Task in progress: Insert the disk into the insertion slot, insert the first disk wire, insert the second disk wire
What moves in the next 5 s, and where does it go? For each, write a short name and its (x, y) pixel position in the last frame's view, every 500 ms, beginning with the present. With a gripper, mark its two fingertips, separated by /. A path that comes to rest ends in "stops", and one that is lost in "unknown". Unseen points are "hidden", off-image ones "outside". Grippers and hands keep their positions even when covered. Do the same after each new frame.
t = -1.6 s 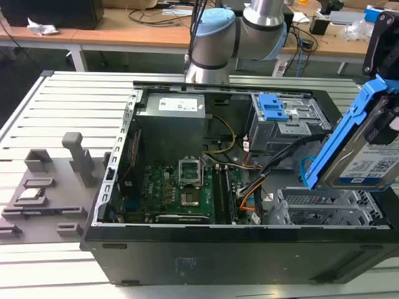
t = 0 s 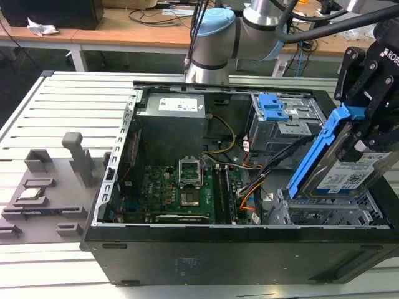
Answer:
hard disk in blue caddy: (345, 157) (342, 159) (340, 162) (338, 165) (336, 168) (333, 172) (329, 177) (324, 185) (318, 194) (312, 203) (308, 208)
black Robotiq gripper: (347, 160)/(343, 153) (344, 163)/(341, 155) (341, 165)/(338, 158) (338, 168)/(335, 160) (335, 172)/(332, 164) (332, 175)/(329, 168) (329, 179)/(326, 172) (327, 182)/(323, 173) (324, 185)/(319, 173) (322, 188)/(316, 173) (320, 187)/(315, 174)

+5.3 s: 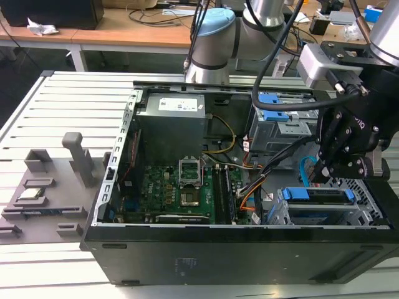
black Robotiq gripper: (319, 182)/(317, 176) (321, 181)/(319, 176) (327, 179)/(325, 174) (337, 176)/(335, 171) (337, 169)/(335, 164) (336, 166)/(333, 159) (338, 170)/(331, 156) (338, 171)/(331, 157) (334, 175)/(328, 162) (332, 175)/(327, 166) (330, 174)/(328, 168)

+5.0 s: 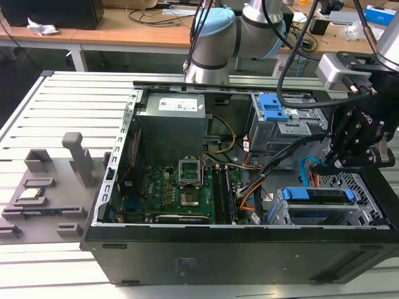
red and orange power cable: (320, 175) (320, 175) (321, 176) (323, 180) (324, 182) stops
black Robotiq gripper: (330, 174)/(328, 168) (330, 174)/(328, 168) (330, 176)/(328, 170) (333, 182)/(331, 177) (334, 187)/(332, 181) (335, 189)/(333, 183) (335, 191)/(333, 185) stops

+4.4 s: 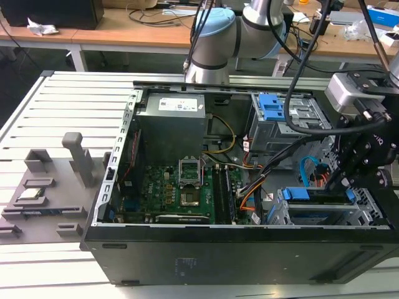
black Robotiq gripper: (335, 192)/(333, 186) (335, 192)/(333, 187) (335, 193)/(333, 187) (335, 193)/(333, 188) (335, 194)/(333, 188) (335, 194)/(333, 188) (335, 194)/(333, 188) (337, 193)/(335, 187) (342, 190)/(340, 185) (345, 185)/(343, 179) (348, 178)/(346, 172)

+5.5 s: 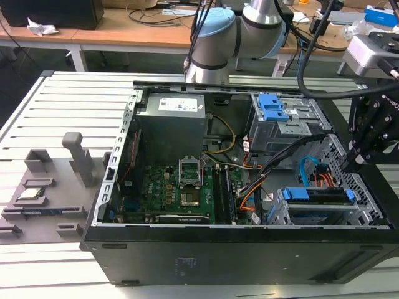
black Robotiq gripper: (351, 171)/(349, 166) (347, 172)/(343, 163) (343, 172)/(337, 160) (337, 173)/(331, 158) (328, 176)/(322, 161) (321, 177)/(317, 164) (320, 174)/(319, 168) (320, 174)/(319, 168) (320, 178)/(319, 171) (320, 184)/(319, 177) (321, 187)/(319, 180)

